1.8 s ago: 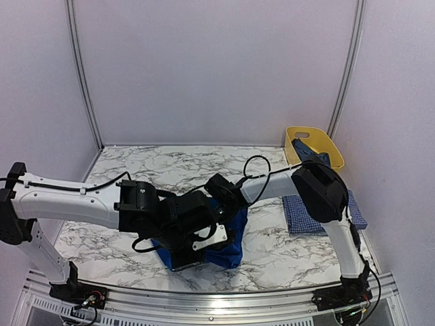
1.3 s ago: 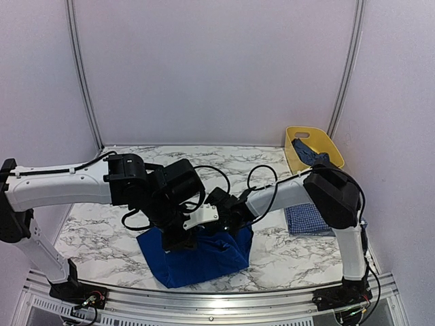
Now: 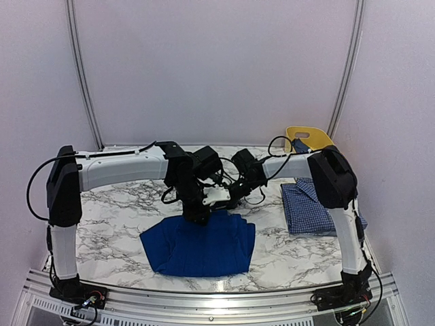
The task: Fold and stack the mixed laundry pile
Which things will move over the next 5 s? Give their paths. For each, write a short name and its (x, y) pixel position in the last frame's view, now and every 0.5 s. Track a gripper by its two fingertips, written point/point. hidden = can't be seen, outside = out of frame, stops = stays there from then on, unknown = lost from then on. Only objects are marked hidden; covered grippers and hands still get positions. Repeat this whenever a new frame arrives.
bright blue garment: (200, 244) (200, 244) (200, 244) (200, 244) (201, 244) (204, 242) (218, 234) (231, 227) (248, 229) (262, 223) (295, 200)
left gripper: (204, 224)/(194, 221) (192, 192)/(181, 193) (185, 199)/(181, 195) (189, 229)/(184, 220) (189, 240)/(185, 227) (195, 238)/(191, 231) (200, 233)/(198, 227) (206, 228)/(205, 224) (209, 233)/(207, 227) (243, 231)/(241, 227) (281, 212)/(280, 208)
right gripper: (222, 209)/(228, 211) (224, 162)/(231, 167) (225, 183)/(228, 187) (239, 224)/(249, 229) (240, 230)/(258, 238) (229, 232)/(249, 241) (238, 224)/(250, 231) (246, 217)/(251, 221) (263, 221)/(267, 224) (269, 215)/(274, 218) (297, 191)/(301, 194)

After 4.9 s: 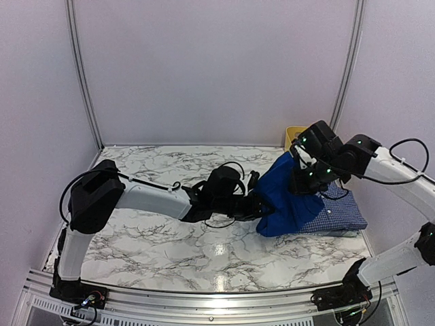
bright blue garment: (289, 199) (313, 202) (315, 206) stops
dark slate-blue T-shirt: (311, 157) (311, 157) (311, 157) (311, 157) (311, 157) (311, 157) (311, 157) (311, 157) (311, 143) (297, 109) (210, 141)
left gripper: (275, 211)/(273, 208) (300, 213)/(298, 209) (295, 212)/(293, 209) (289, 209)/(286, 205) (273, 197)/(269, 193) (242, 174)/(239, 171) (213, 160)/(210, 156) (198, 157)/(195, 153) (185, 150)/(182, 145) (154, 143)/(151, 139) (130, 147)/(127, 143)
right gripper: (290, 190)/(294, 193) (317, 195)/(321, 198) (323, 195)/(328, 198) (331, 190)/(335, 194) (332, 177)/(337, 181) (324, 150)/(332, 155) (309, 142)/(317, 146) (302, 151)/(309, 154) (309, 122)/(312, 125) (291, 65)/(293, 69) (247, 91)/(262, 99)

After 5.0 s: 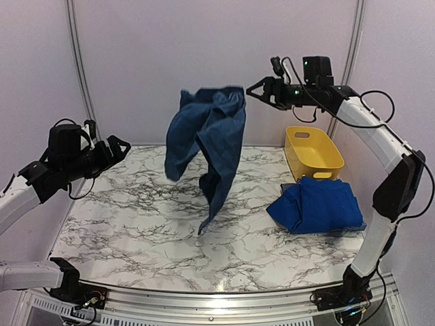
dark slate-blue T-shirt: (209, 141) (206, 204) (206, 213) (203, 213) (198, 217) (198, 217) (175, 218) (179, 217) (192, 231) (196, 229) (195, 227)
left gripper: (130, 147)/(126, 143) (159, 196)/(155, 190) (167, 217)/(156, 217) (153, 185)/(139, 189) (161, 193)/(145, 201) (167, 214)/(149, 216) (163, 155)/(157, 157) (225, 149)/(221, 152) (217, 197)/(207, 203) (169, 228)/(160, 232) (156, 220)/(151, 224)
right gripper: (247, 91)/(262, 99) (236, 183)/(242, 188) (240, 225)/(245, 227) (226, 244)/(230, 246) (227, 209)/(233, 212) (228, 211)/(232, 214) (204, 212)/(209, 216) (260, 147)/(263, 151) (264, 182)/(269, 186) (242, 208)/(247, 212) (232, 201)/(236, 204)

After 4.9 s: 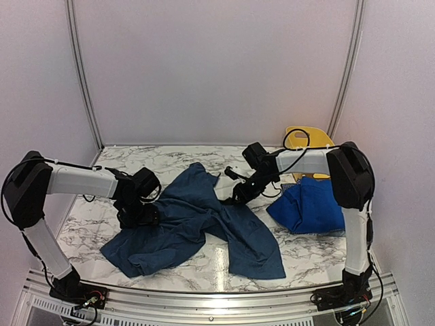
dark slate-blue T-shirt: (195, 228) (197, 225) (199, 222) (201, 221) (205, 207) (205, 203) stops
left gripper: (157, 221)/(152, 225) (148, 213)/(143, 217) (140, 205)/(134, 209) (135, 216)/(120, 222) (137, 196)/(120, 205) (135, 192)/(118, 202) (132, 196)/(114, 207) (131, 197)/(116, 205) (130, 197)/(119, 203) (130, 197)/(122, 201) (129, 194)/(124, 196)
right gripper: (230, 201)/(235, 204) (240, 200)/(245, 203) (249, 199)/(254, 202) (238, 223)/(245, 225) (239, 212)/(245, 215) (243, 221)/(249, 224) (246, 240)/(252, 242) (246, 240)/(252, 243) (247, 239)/(252, 242) (248, 237)/(252, 240) (250, 229)/(254, 232)

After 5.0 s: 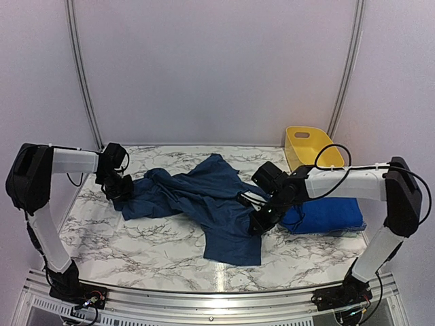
dark slate-blue T-shirt: (205, 202) (195, 188) (198, 141) (200, 144) (200, 149) (195, 157) (191, 166) (187, 178) (188, 190) (188, 191) (188, 195)
left gripper: (129, 196)/(124, 198) (123, 166)/(120, 168) (100, 84)/(98, 87) (95, 73)/(93, 76) (93, 73)/(91, 77) (96, 110)/(94, 114) (100, 148)/(97, 151) (98, 175)/(90, 186) (99, 176)/(79, 197) (122, 195)/(98, 210) (128, 202)/(102, 214)
right gripper: (250, 232)/(254, 235) (256, 166)/(259, 169) (286, 57)/(288, 62) (283, 45)/(285, 49) (279, 45)/(281, 50) (267, 88)/(269, 93) (255, 131)/(258, 135) (245, 184)/(248, 189) (243, 215)/(247, 219) (234, 230)/(239, 233) (231, 236)/(236, 238)

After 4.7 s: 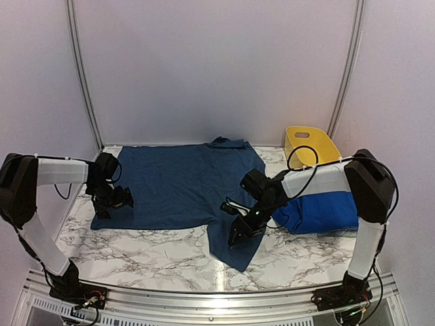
dark slate-blue T-shirt: (188, 191) (188, 198) (187, 204) (187, 205) (188, 211) (187, 210) (186, 207) (186, 206) stops
left gripper: (133, 206)/(107, 218) (124, 199)/(99, 211) (116, 195)/(92, 207) (113, 213)/(94, 225) (111, 218)/(91, 236) (114, 206)/(93, 222) (117, 185)/(95, 201) (126, 184)/(105, 196) (130, 182)/(110, 191) (130, 181)/(111, 190) (118, 184)/(95, 200)
right gripper: (229, 243)/(235, 245) (232, 232)/(237, 234) (234, 222)/(240, 224) (234, 226)/(240, 227) (238, 236)/(244, 237) (248, 225)/(253, 226) (262, 211)/(265, 213) (267, 202)/(274, 205) (256, 182)/(263, 185) (244, 181)/(250, 184) (246, 194)/(254, 196)

